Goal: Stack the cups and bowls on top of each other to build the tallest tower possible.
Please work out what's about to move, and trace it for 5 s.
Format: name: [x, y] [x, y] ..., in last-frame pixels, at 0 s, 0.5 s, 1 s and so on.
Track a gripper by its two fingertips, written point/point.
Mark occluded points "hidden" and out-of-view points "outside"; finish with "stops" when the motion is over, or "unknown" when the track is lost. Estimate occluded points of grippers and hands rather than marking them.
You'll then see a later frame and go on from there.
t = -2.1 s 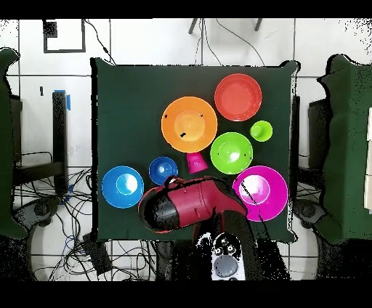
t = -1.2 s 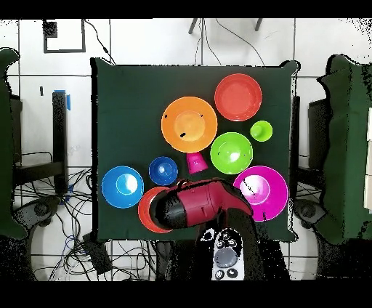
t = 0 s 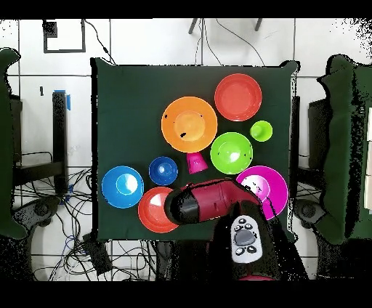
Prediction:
gripper: [202, 190]/[212, 195] [204, 186]/[214, 192] [200, 184]/[210, 190] [191, 186]/[201, 192] [184, 186]/[194, 193] [180, 187]/[189, 194] [184, 190]/[192, 198] [187, 193]/[195, 201] [187, 193]/[195, 201] [192, 194]/[200, 202] [198, 195]/[205, 204]

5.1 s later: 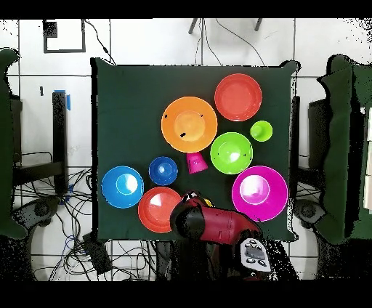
small yellow cup: [205, 209] [205, 209] [205, 209] [205, 211] [205, 212] [208, 213] [204, 207] [199, 208] [190, 212] [181, 203] [174, 192]
gripper: [198, 196]/[205, 204] [197, 200]/[205, 208] [196, 205]/[204, 213] [195, 208]/[203, 216] [196, 210]/[203, 217] [200, 210]/[200, 210] [198, 202]/[198, 202] [192, 203]/[192, 203] [182, 204]/[182, 204] [173, 193]/[173, 193] [166, 184]/[166, 184]

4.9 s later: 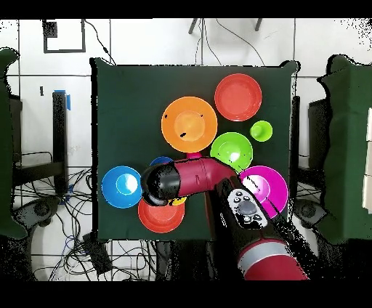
small yellow cup: [176, 195] [168, 182] [167, 171] [169, 158] [172, 150] [172, 150] [166, 155] [158, 161] [156, 162] hidden hidden
large orange bowl: [189, 124] [189, 124] [189, 124] [191, 122] [195, 115] stops
gripper: [167, 187]/[167, 187] [159, 175]/[159, 175] [158, 164]/[158, 164] [161, 148]/[161, 148] [164, 139]/[164, 139] [165, 140]/[165, 140] [157, 147]/[157, 147] [145, 154]/[145, 154] [149, 146]/[149, 146] [154, 109]/[154, 109] [161, 88]/[161, 88]

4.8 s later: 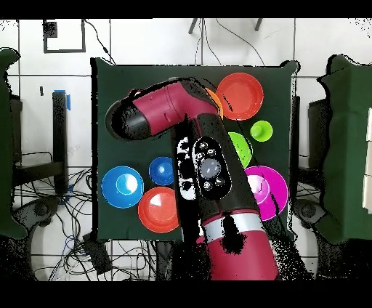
small yellow cup: hidden hidden hidden [187, 129] [187, 132] [187, 132] [185, 128] [185, 124] [185, 122] [185, 121] [186, 118]
gripper: [158, 94]/[158, 94] [162, 85]/[162, 85] [164, 95]/[164, 95] [176, 118]/[176, 118] [179, 129]/[179, 129] [177, 126]/[177, 126] [175, 122]/[175, 122] [176, 118]/[176, 118] [177, 116]/[177, 116] stops

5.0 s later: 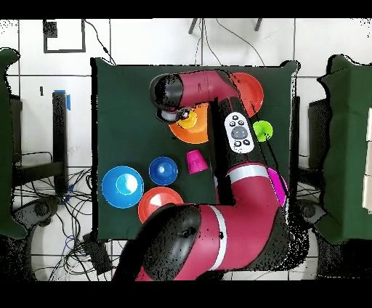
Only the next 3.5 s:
small yellow cup: [187, 118] [186, 112] [190, 111] [198, 114] [203, 117] hidden [206, 138] [207, 138]
gripper: [177, 114]/[177, 114] [176, 107]/[176, 107] [178, 105]/[178, 105] [188, 109]/[188, 109] [196, 113]/[196, 113] [198, 121]/[198, 121] [199, 137]/[199, 137] [200, 139]/[200, 139]

